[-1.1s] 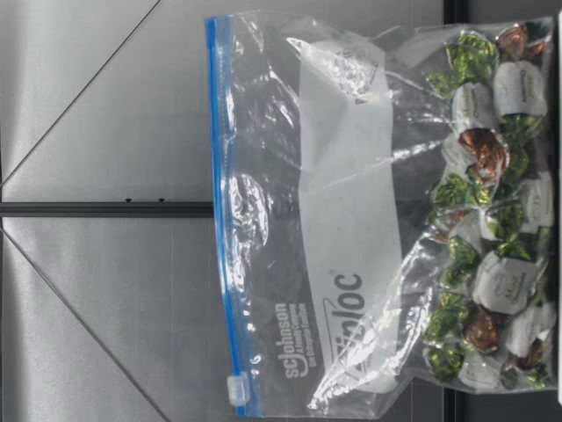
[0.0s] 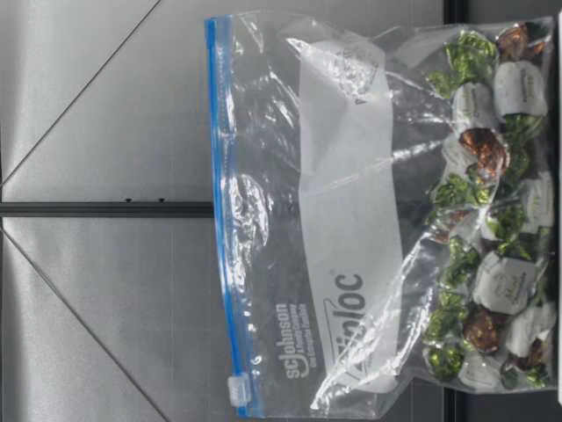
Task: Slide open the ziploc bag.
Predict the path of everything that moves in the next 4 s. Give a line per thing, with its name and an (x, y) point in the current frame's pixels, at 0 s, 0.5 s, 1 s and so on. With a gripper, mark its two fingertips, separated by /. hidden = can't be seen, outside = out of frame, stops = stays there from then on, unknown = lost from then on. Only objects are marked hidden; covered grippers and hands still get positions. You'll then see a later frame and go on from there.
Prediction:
robot's right gripper: outside outside/(41, 193) (91, 347)/(142, 317) (168, 399)/(213, 356) (203, 380)/(218, 364) (229, 299)/(234, 296) (213, 174)/(218, 174) (225, 62)/(229, 65) outside/(239, 3)

